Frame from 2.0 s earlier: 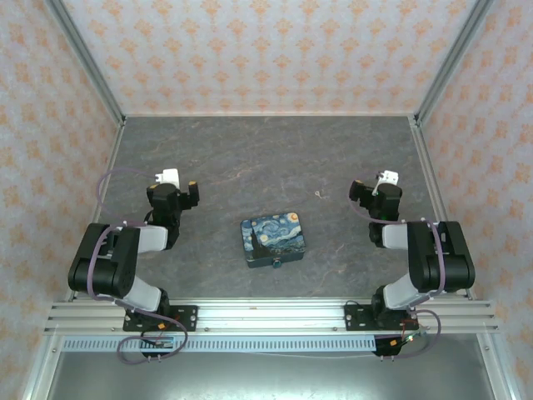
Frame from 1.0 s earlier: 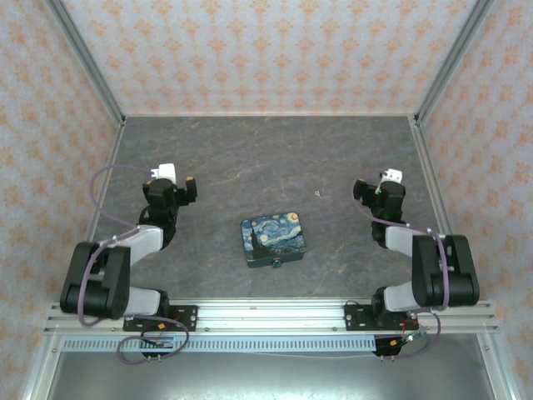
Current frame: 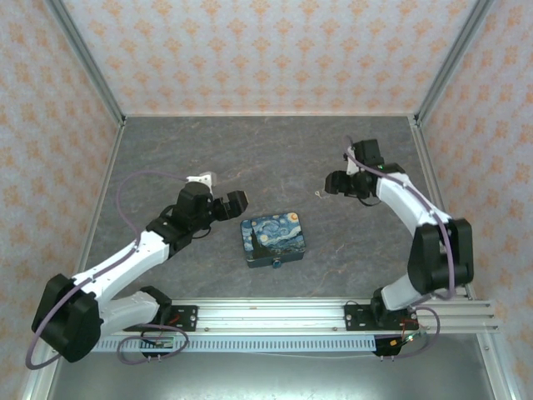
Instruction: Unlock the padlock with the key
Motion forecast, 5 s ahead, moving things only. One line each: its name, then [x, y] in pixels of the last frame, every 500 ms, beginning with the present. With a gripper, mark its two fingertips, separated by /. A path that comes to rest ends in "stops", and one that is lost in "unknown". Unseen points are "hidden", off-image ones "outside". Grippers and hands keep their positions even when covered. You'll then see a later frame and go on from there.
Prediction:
small silver key: [320, 195] [320, 195] [320, 195] [320, 195] [320, 195] [315, 190] [303, 176] [295, 163] [288, 158] stops
robot's left gripper: [218, 202]/[243, 196] [221, 198]/[246, 192] [218, 196]/[243, 190] [217, 198]/[242, 191] [216, 197]/[242, 191] [216, 197]/[242, 191] [221, 190]/[244, 184] [251, 175]/[259, 165] [284, 170]/[286, 162] stops
robot's right gripper: [329, 187]/[347, 189] [315, 191]/[329, 187] [314, 194]/[324, 190] [315, 197]/[322, 194] [314, 195]/[320, 193] [317, 193]/[317, 193] [308, 179]/[308, 179] [302, 162]/[302, 162] [290, 159]/[290, 159] stops

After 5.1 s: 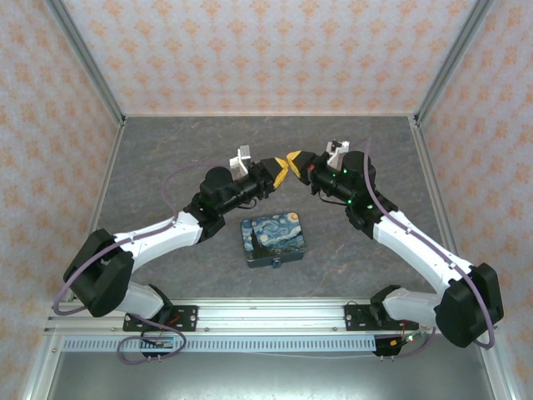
small silver key: [286, 157] [287, 161] [287, 164] [285, 164] [284, 164] [280, 166] [271, 180] [266, 196] [266, 204] stops
robot's left gripper: [286, 168]/[287, 163] [286, 169]/[287, 164] [286, 169]/[287, 164] [286, 169]/[287, 164] [285, 167]/[285, 167] [281, 170]/[281, 170] [271, 175]/[271, 175] [260, 200]/[260, 200] [261, 205]/[261, 205] stops
robot's right gripper: [289, 158]/[289, 158] [292, 160]/[292, 160] [291, 165]/[291, 165] [289, 165]/[289, 165] [287, 164]/[287, 164] [289, 164]/[291, 168] [296, 179]/[304, 178] [287, 209]/[289, 196] [272, 209]/[272, 200] [270, 210]/[269, 206] [269, 207]/[269, 207]

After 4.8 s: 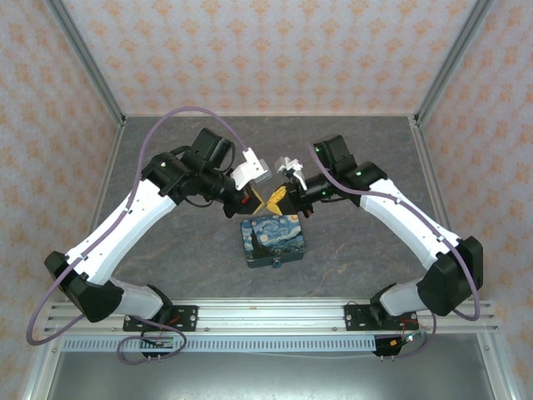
small silver key: [266, 204] [267, 204] [279, 198] [314, 182] [323, 179] [323, 182] [310, 191] [292, 193] [287, 190] [285, 187] [284, 185]
blue Starry Night tin box: [273, 239] [273, 239] [273, 239] [273, 239] [274, 237] [267, 221] [265, 215] [265, 213] [267, 210] [269, 207] [270, 204]
small teal padlock: [277, 263] [277, 263] [277, 263] [277, 263] [277, 261] [264, 243] [259, 235] [259, 234] hidden hidden hidden
robot's left gripper: [262, 205]/[262, 205] [261, 201]/[263, 206] [234, 187]/[250, 202] [253, 221]/[269, 227] [263, 226]/[280, 232] [259, 207]/[276, 213] [260, 189]/[277, 195] [239, 204]/[257, 211] [245, 230]/[261, 234] [254, 225]/[270, 229] [248, 223]/[263, 227]
robot's right gripper: [269, 208]/[269, 207] [269, 207]/[269, 207] [286, 200]/[286, 200] [324, 182]/[324, 182] [328, 184]/[328, 184] [328, 185]/[328, 185] [315, 195]/[315, 195] [293, 192]/[293, 192] [288, 195]/[288, 195] [288, 192]/[288, 192] [288, 188]/[288, 188]

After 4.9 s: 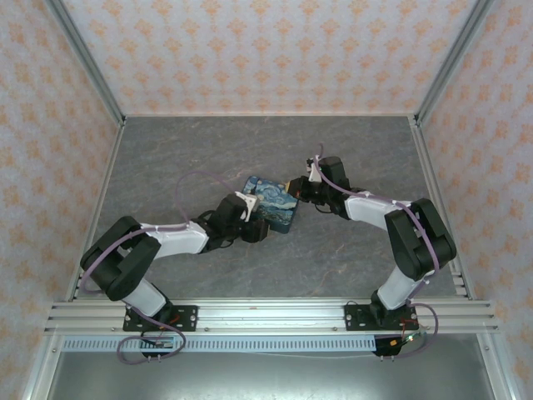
small silver key: [284, 185] [285, 184] [285, 184] [286, 183] [287, 177] [299, 190] [297, 204] [292, 209] [286, 210] [281, 211] [278, 211]
blue Starry Night tin box: [270, 204] [270, 203] [270, 202] [270, 202] [270, 200] [273, 197] [274, 191] [272, 190] [270, 191] stops
robot's left gripper: [251, 222]/[266, 227] [246, 222]/[261, 227] [253, 221]/[268, 226] [257, 221]/[266, 225] [260, 220]/[265, 222] [264, 218]/[269, 219] [273, 209]/[277, 209] stops
robot's right gripper: [288, 188]/[288, 188] [288, 188]/[288, 188] [288, 187]/[288, 187] [289, 187]/[289, 187] [289, 184]/[289, 184] [304, 184]/[304, 184] [300, 210]/[300, 210] [294, 217]/[294, 217] [285, 220]/[285, 220] [283, 217]/[283, 217] [281, 216]/[281, 216]

